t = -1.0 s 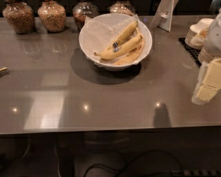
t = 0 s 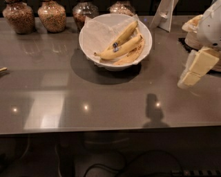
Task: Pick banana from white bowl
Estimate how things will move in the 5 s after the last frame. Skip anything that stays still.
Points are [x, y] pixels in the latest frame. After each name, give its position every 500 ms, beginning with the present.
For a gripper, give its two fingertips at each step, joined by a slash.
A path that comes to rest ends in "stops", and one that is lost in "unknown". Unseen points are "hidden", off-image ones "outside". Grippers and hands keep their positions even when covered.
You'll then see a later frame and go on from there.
robot gripper: [182, 86]/[184, 28] [165, 67]/[168, 11] [147, 51]/[148, 0] [134, 49]/[132, 0] [133, 50]/[130, 5] [129, 50]/[126, 14] [122, 48]/[120, 30] [120, 53]/[117, 31] [117, 54]/[115, 37] [118, 55]/[116, 39] [118, 57]/[117, 41]

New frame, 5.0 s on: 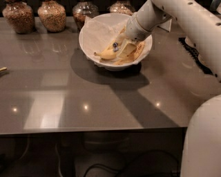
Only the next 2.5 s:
yellow banana with blue sticker: [121, 49] [121, 49] [121, 49] [121, 49] [119, 47] [118, 45]
robot gripper: [118, 57]/[117, 41] [119, 57]/[118, 43] [120, 56]/[118, 45] [120, 56]/[118, 45] [119, 54]/[116, 43] [118, 52]/[115, 41]

